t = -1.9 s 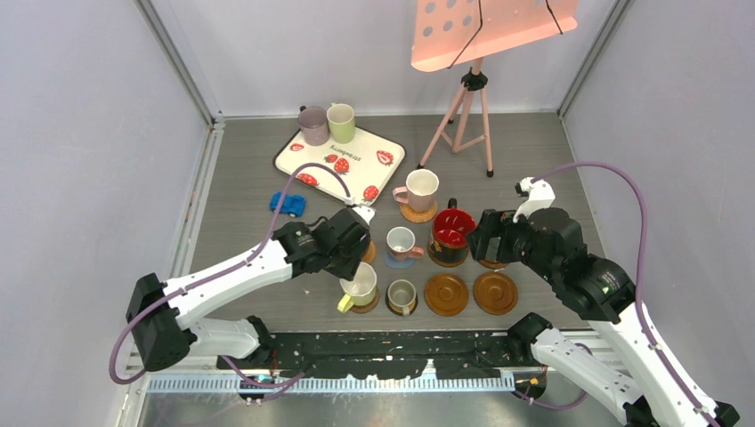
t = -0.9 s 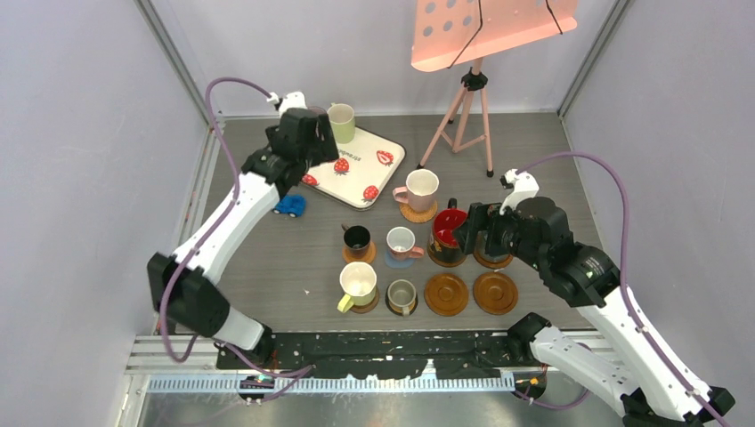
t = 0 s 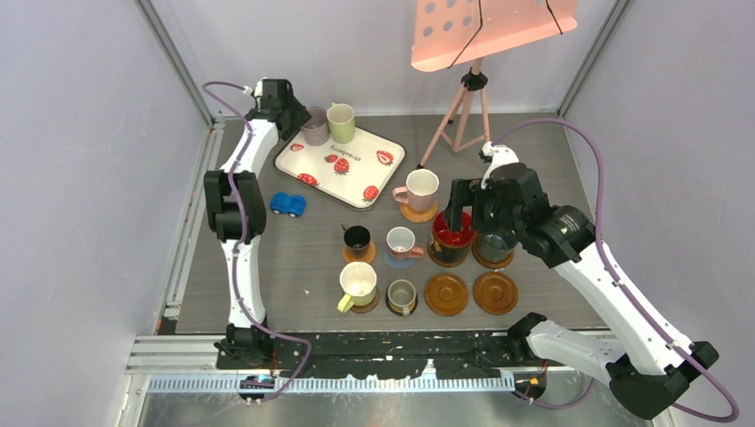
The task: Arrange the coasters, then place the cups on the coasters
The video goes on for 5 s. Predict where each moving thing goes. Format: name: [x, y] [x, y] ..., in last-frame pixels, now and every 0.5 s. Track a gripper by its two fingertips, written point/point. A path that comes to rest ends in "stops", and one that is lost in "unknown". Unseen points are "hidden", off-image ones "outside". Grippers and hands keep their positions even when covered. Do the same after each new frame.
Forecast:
purple mug: [313, 125] [313, 125] [312, 129] [308, 136] [303, 144] [303, 183] [303, 224] [303, 243] stops
robot's left gripper: [294, 129]/[307, 117] [296, 133]/[306, 122] [301, 130]/[305, 126] [293, 138]/[295, 137] [283, 148]/[285, 147] [283, 208]/[286, 207] [283, 239]/[285, 238] [275, 231]/[290, 224] [242, 213]/[279, 200] [224, 223]/[262, 208] [225, 224]/[263, 208]
robot's right gripper: [446, 214]/[482, 211] [443, 214]/[478, 212] [442, 214]/[478, 212] [445, 213]/[481, 211] [438, 206]/[473, 206] [376, 193]/[406, 191] [332, 202]/[354, 198] [325, 214]/[345, 209] [311, 224]/[327, 219] [311, 230]/[325, 226] [312, 233]/[319, 231]

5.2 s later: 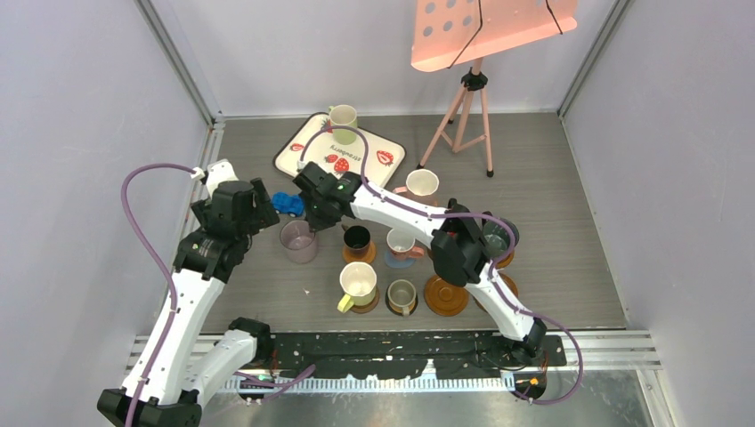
purple mug: [298, 241] [299, 240] [300, 229] [338, 192] [396, 174] [447, 216] [477, 254] [486, 276] [490, 286] [495, 288] [498, 286]
robot's left gripper: [227, 224]/[264, 208] [229, 224]/[267, 208] [235, 222]/[273, 210] [238, 221]/[278, 212] [247, 221]/[286, 216] [249, 221]/[288, 216] [250, 221]/[289, 216] [253, 221]/[292, 217] [257, 222]/[296, 219] stops
robot's right gripper: [312, 231]/[316, 230] [314, 234]/[317, 233] [315, 225]/[318, 224] [353, 161]/[357, 161] [421, 173]/[425, 173] [471, 215]/[475, 216] [502, 265]/[506, 267] [506, 285]/[509, 287] [509, 294]/[513, 296] [515, 300]/[518, 302] [517, 298]/[520, 301]

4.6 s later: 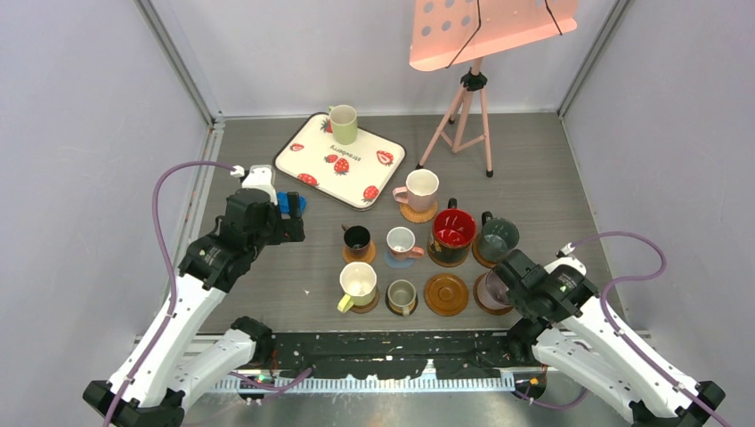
robot's left gripper: [262, 222]/[300, 221] [262, 222]/[301, 221] [263, 223]/[302, 221] [262, 222]/[301, 221] [261, 222]/[300, 220] [259, 221]/[298, 220] [257, 221]/[297, 219] [270, 205]/[308, 200] [284, 147]/[315, 134] [308, 122]/[329, 107] [321, 132]/[335, 119]
robot's right gripper: [516, 300]/[519, 303] [517, 296]/[520, 299] [514, 294]/[517, 297] [514, 294]/[517, 296] [514, 293]/[517, 296] [515, 291]/[521, 296] [514, 276]/[521, 281] [480, 242]/[488, 245] [452, 235]/[479, 234] [452, 227]/[484, 225] [457, 225]/[491, 226]

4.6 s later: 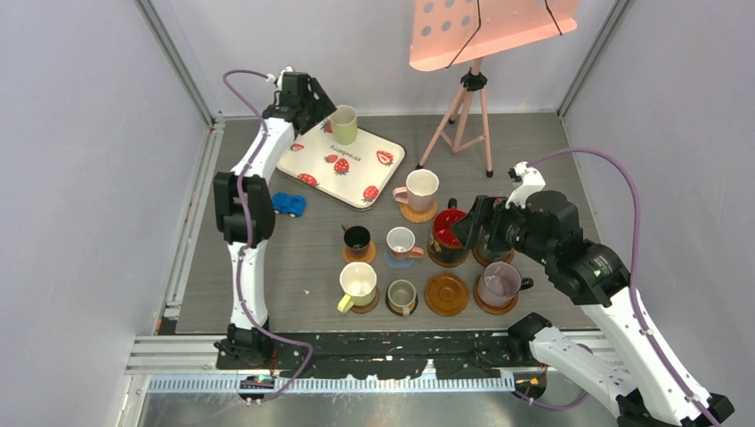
light green mug: [343, 124] [343, 124] [343, 124] [342, 127] [339, 132] [335, 136] [346, 149] [372, 184] [411, 237] [432, 263] [446, 277]
robot's left gripper: [313, 122]/[332, 107] [322, 131]/[335, 119] [325, 126]/[334, 118] [328, 129]/[335, 122] [330, 140]/[332, 138] [320, 142]/[322, 140] [312, 137]/[315, 136] [350, 176]/[353, 176] [396, 226]/[399, 229] [429, 260]/[431, 262] [437, 269]/[440, 272]
robot's right gripper: [452, 226]/[484, 225] [458, 225]/[492, 226] [462, 227]/[497, 230] [464, 227]/[498, 231] [465, 229]/[499, 233] [466, 231]/[499, 235] [463, 234]/[496, 236] [472, 224]/[507, 222] [502, 223]/[539, 222] [541, 229]/[577, 231] [565, 236]/[599, 239]

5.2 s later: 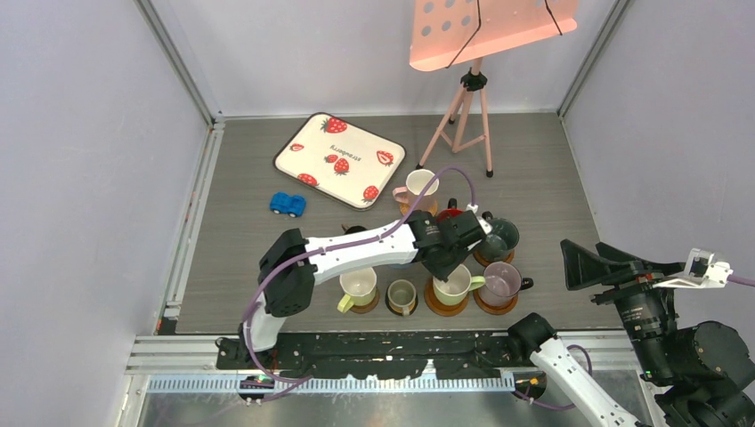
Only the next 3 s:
robot's left gripper: [439, 271]/[442, 273] [436, 276]/[438, 278] [437, 274]/[441, 278] [439, 263]/[451, 275] [397, 191]/[432, 211] [310, 199]/[349, 213] [286, 207]/[325, 216]
robot's right gripper: [565, 236]/[599, 239] [564, 236]/[598, 240] [560, 237]/[594, 240] [544, 236]/[578, 239] [508, 240]/[543, 243] [491, 229]/[527, 233] [480, 223]/[515, 227]

